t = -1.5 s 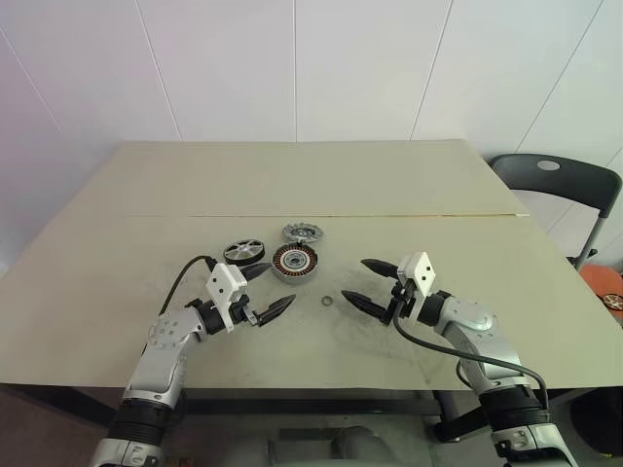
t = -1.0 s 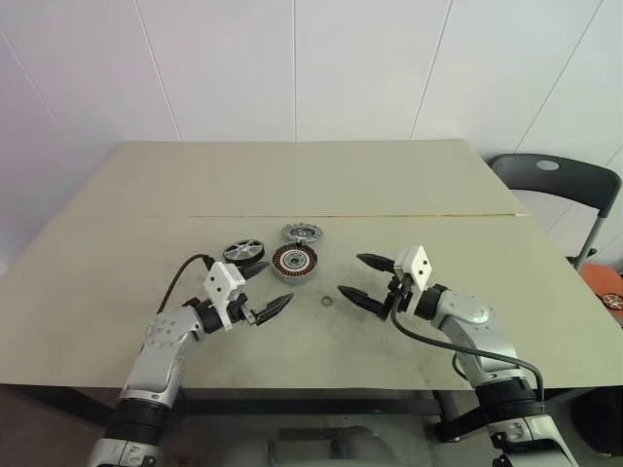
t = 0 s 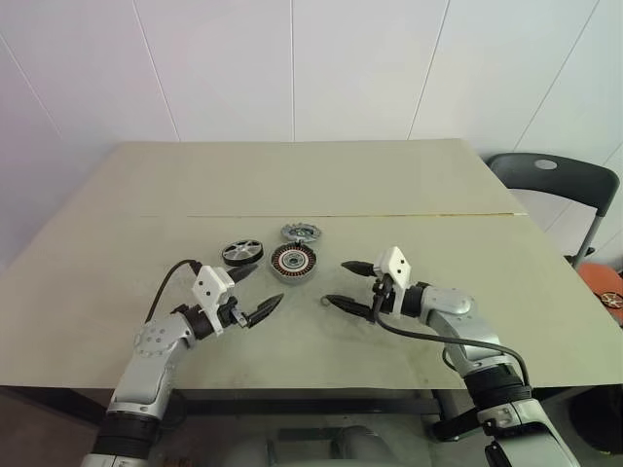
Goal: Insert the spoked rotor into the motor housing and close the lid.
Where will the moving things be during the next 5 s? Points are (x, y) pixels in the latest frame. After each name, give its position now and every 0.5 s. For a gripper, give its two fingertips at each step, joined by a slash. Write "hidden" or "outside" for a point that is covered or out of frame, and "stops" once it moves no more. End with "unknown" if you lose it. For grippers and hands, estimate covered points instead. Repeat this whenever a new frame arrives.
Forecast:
motor housing with copper coils: (294, 264) (294, 264) (294, 264) (294, 264) (291, 264) (288, 267) (283, 283) (278, 299) stops
round grey lid: (302, 233) (302, 233) (302, 233) (301, 233) (297, 234) (293, 237) (290, 249) (286, 261) (292, 261) stops
left gripper: (259, 265)/(283, 294) (254, 264)/(280, 292) (250, 263)/(277, 291) (247, 266)/(276, 291) (248, 263)/(277, 289) (248, 261)/(277, 288) (244, 261)/(273, 288) stops
right gripper: (341, 264)/(324, 297) (322, 260)/(311, 294) (303, 257)/(298, 292) (289, 252)/(290, 287) (287, 250)/(289, 285) (285, 252)/(287, 287) (280, 267)/(281, 309) (274, 282)/(275, 330) (291, 282)/(289, 318) (314, 284)/(306, 316) (329, 284)/(318, 314)

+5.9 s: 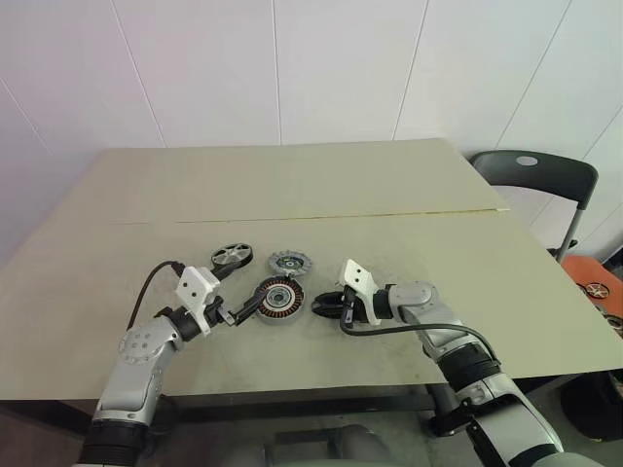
small metal ring: (317, 305) (298, 276) (287, 290) (282, 297) stops
left gripper: (240, 262)/(269, 289) (231, 272)/(258, 300) (230, 274)/(257, 300) (230, 273)/(258, 299) (230, 272)/(258, 299) (230, 272)/(258, 299) (232, 274)/(259, 301) (233, 274)/(260, 301) (235, 274)/(262, 301) (232, 269)/(260, 293) (238, 256)/(254, 275)
right gripper: (314, 299)/(311, 308) (296, 270)/(293, 282) (286, 284)/(282, 293) (282, 291)/(277, 299) (281, 291)/(277, 299) (280, 291)/(276, 299) (279, 291)/(275, 299) (278, 291)/(275, 298) (277, 290)/(275, 297) (276, 285)/(275, 291) (289, 267)/(289, 272)

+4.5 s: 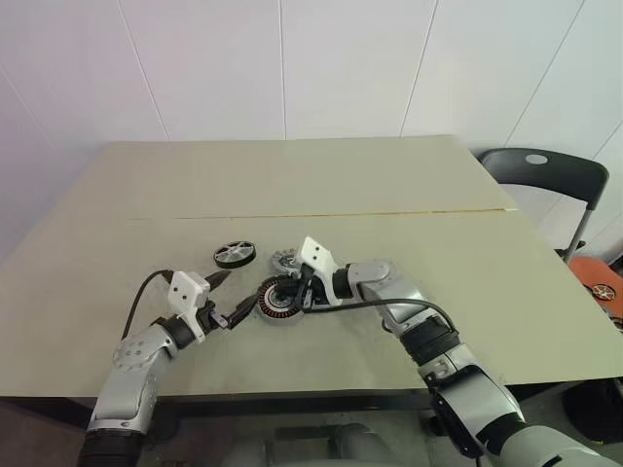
spoked rotor: (235, 255) (239, 254) (244, 253) (250, 255) (267, 265) (284, 276) (293, 283) stops
left gripper: (232, 270)/(260, 294) (238, 256)/(254, 276) (244, 243)/(249, 259) (248, 241)/(247, 253) (263, 250)/(263, 260) (278, 258)/(279, 268) (285, 265)/(287, 274) stops
right gripper: (275, 286)/(274, 292) (289, 268)/(288, 273) (302, 250)/(301, 254) (313, 243)/(313, 247) (324, 260)/(324, 264) (336, 277)/(336, 281) (342, 287)/(342, 291) stops

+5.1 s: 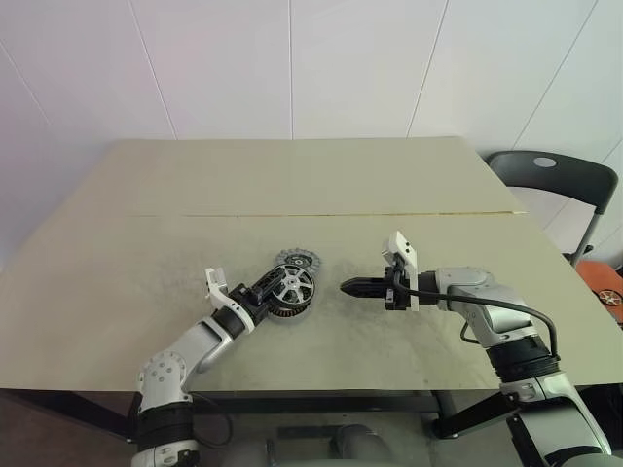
motor housing with copper coils: (288, 297) (288, 297) (273, 294) (281, 310) (283, 313) stops
round grey lid: (300, 261) (300, 261) (297, 265) (302, 273) stops
spoked rotor: (291, 286) (291, 289) (267, 288) (247, 352) (227, 352) (237, 342) (234, 342) (242, 351) (236, 310) (269, 300) (281, 302)
left gripper: (283, 268)/(285, 276) (282, 268)/(284, 278) (279, 261)/(282, 270) (281, 259)/(281, 265) (262, 271)/(257, 280) (225, 304)/(216, 313) (227, 319)/(225, 330) (237, 319)/(233, 330) (224, 281)/(221, 292) (258, 272)/(255, 282) (270, 273)/(267, 283)

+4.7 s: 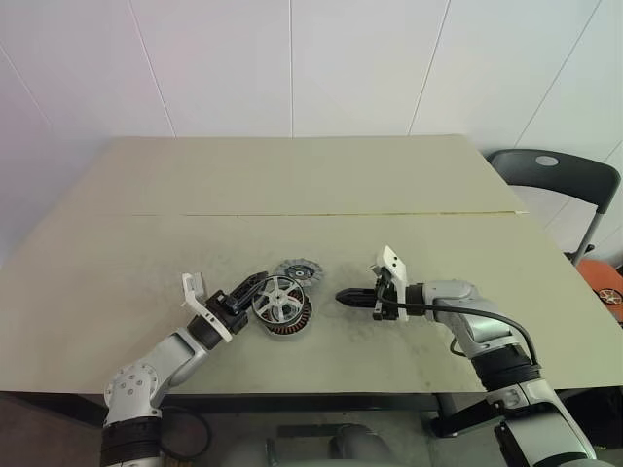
round grey lid: (299, 272) (299, 272) (299, 272) (299, 270) (303, 275) (302, 275) (302, 275) (302, 275) (302, 275) (302, 275) (312, 278)
spoked rotor: (278, 301) (282, 302) (284, 303) (281, 303) (288, 311) (285, 311) (284, 312) (283, 312) (283, 312) (283, 312) (285, 307)
left gripper: (268, 272)/(265, 282) (271, 274)/(268, 284) (274, 274)/(271, 284) (280, 270)/(281, 281) (293, 280)/(305, 287) (284, 261)/(301, 275) (302, 285)/(305, 289) (288, 288)/(291, 292) (256, 293)/(259, 296) (254, 290)/(257, 293) (251, 287)/(254, 290)
right gripper: (335, 295)/(335, 299) (335, 295)/(335, 299) (335, 295)/(335, 299) (335, 294)/(335, 298) (333, 294)/(333, 298) (332, 294)/(332, 298) (330, 293)/(330, 297) (317, 297)/(318, 301) (304, 309)/(307, 319) (302, 304)/(307, 323) (302, 301)/(305, 325)

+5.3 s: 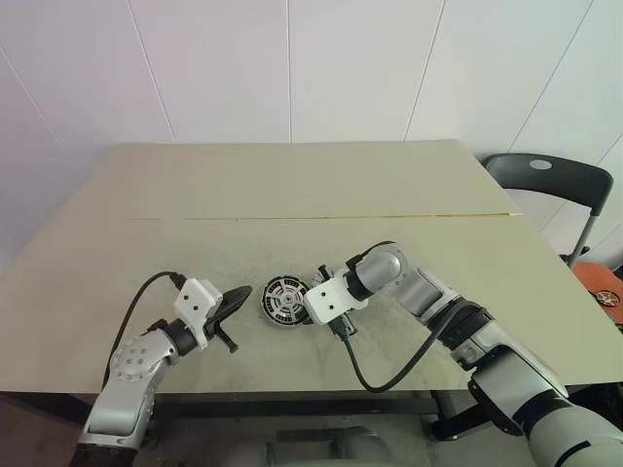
motor housing with copper coils: (287, 302) (296, 296) (327, 291) (320, 300) (322, 297) (324, 296) (325, 295) (322, 294) (340, 294) stops
round grey lid: (328, 282) (342, 292) (377, 295) (368, 295) (370, 292) (372, 291) (373, 289) (365, 275) (363, 249) (356, 257) (354, 271)
spoked rotor: (287, 300) (296, 293) (327, 288) (320, 297) (322, 294) (324, 293) (325, 292) (322, 291) (340, 292) stops
left gripper: (249, 286)/(252, 289) (249, 285)/(251, 288) (248, 286)/(250, 289) (253, 284)/(255, 287) (255, 283)/(257, 287) (260, 284)/(262, 288) stops
right gripper: (302, 301)/(304, 323) (307, 300)/(308, 316) (338, 297)/(338, 310) (329, 308)/(332, 322) (319, 284)/(325, 312) (338, 303)/(345, 321) (352, 312)/(361, 322) (350, 267)/(355, 276) (352, 244)/(353, 253) (345, 249)/(343, 256) (347, 261)/(342, 268)

